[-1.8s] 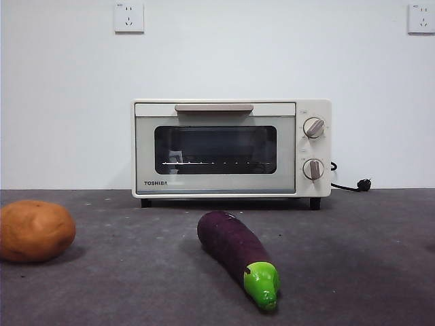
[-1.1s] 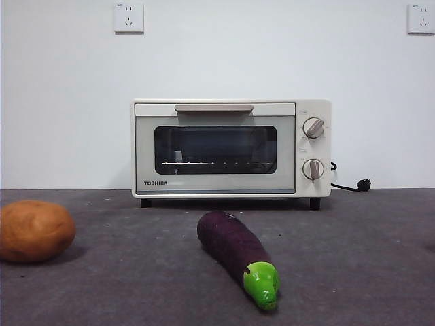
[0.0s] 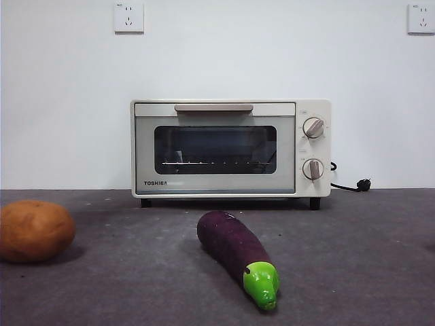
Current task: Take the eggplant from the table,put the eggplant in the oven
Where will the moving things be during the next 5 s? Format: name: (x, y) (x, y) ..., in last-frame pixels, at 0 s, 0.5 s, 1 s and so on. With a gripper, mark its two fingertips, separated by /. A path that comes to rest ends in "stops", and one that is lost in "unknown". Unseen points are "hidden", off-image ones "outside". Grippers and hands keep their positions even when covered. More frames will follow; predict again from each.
left gripper: outside outside outside outside outside (187, 51)/(188, 49) (193, 80)/(195, 78) (195, 97)/(197, 95) (197, 104)/(199, 102) (217, 109)/(219, 106) (242, 124)/(245, 121)

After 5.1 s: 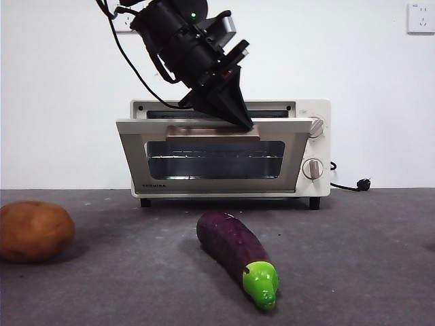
oven door with glass window: (214, 156) (214, 181) (215, 198) stops
left gripper: (249, 130)/(252, 126) (266, 132)/(268, 129) (266, 127)/(269, 124) outside outside outside outside outside outside outside outside
right gripper: outside outside outside outside outside outside outside outside (188, 84)/(273, 121) (183, 184)/(276, 202) (195, 263)/(298, 272)

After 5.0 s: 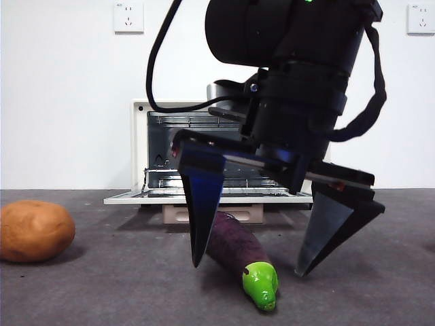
purple eggplant with green stem: (238, 254) (244, 251) (227, 151) (229, 128) (227, 148) (228, 149) (227, 154) stops
right gripper: (196, 266)/(299, 274) (250, 284)/(283, 278) (233, 172)/(265, 169) (232, 142)/(256, 145) (225, 160)/(243, 165) (220, 156)/(240, 164) (215, 146)/(249, 162) (218, 116)/(261, 135) (218, 3)/(267, 31) outside outside

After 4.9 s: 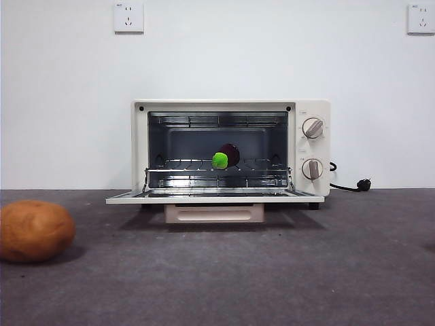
oven door with glass window: (215, 198) (215, 198) (215, 198) (215, 198) (215, 198) (215, 198) (215, 198) (215, 198) (216, 194) (216, 185) (216, 167)
left gripper: outside outside outside outside (61, 74)/(63, 71) (73, 167)/(76, 163) (87, 208)/(90, 204) (110, 208)/(113, 205) (113, 205)/(116, 201) (118, 196)/(120, 192) (126, 170)/(128, 167)

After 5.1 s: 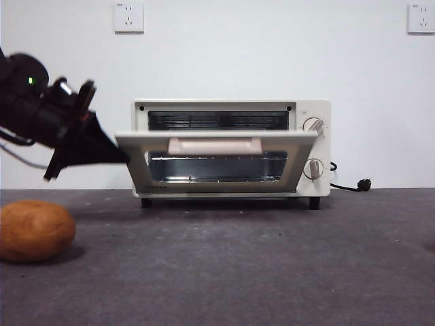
oven door with glass window: (215, 162) (215, 150) stops
left gripper: (128, 162)/(130, 159) (134, 141)/(136, 137) (133, 117)/(135, 114) (136, 94)/(138, 91) (135, 38)/(137, 35) outside outside outside outside outside outside

